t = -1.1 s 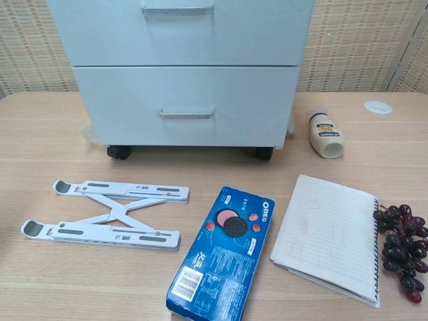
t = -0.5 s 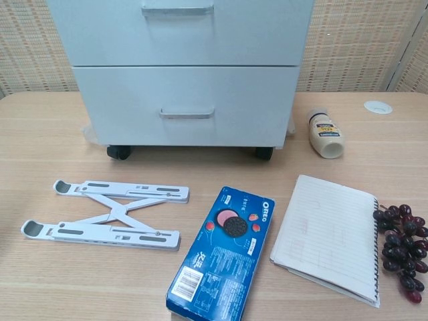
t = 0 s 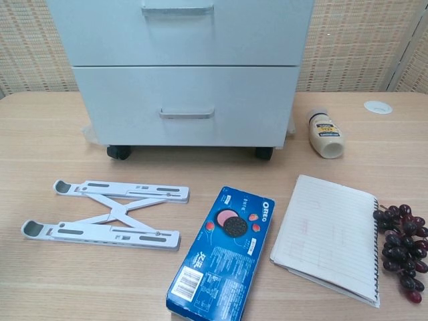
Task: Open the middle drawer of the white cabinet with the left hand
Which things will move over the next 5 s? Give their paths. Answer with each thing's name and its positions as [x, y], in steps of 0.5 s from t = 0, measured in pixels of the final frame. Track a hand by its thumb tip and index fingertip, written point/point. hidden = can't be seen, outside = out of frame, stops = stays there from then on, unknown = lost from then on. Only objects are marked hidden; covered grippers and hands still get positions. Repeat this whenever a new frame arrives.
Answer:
white cabinet drawer with handle: [183, 28] [183, 28] [183, 28] [183, 28] [183, 29] [181, 33] [179, 36] [176, 39] [174, 43] [172, 46] [171, 50]
left robot hand: outside [48, 48]/[86, 26] [114, 16]/[145, 2] [147, 12]/[172, 3] [150, 17]/[177, 11] [147, 20]/[173, 18] [142, 25]/[170, 22] [140, 28]/[168, 26] [138, 33]/[163, 27] [132, 36]/[159, 31] [124, 41]/[159, 38]

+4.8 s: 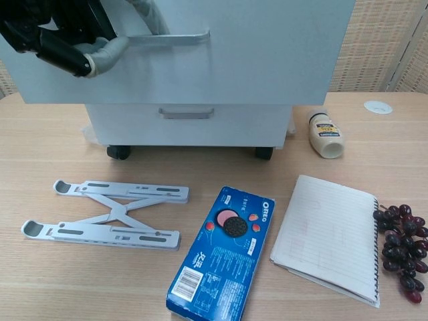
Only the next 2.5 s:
left robot hand: [126, 40]/[161, 37] [122, 43]/[156, 39] [106, 0]/[148, 0] outside outside outside

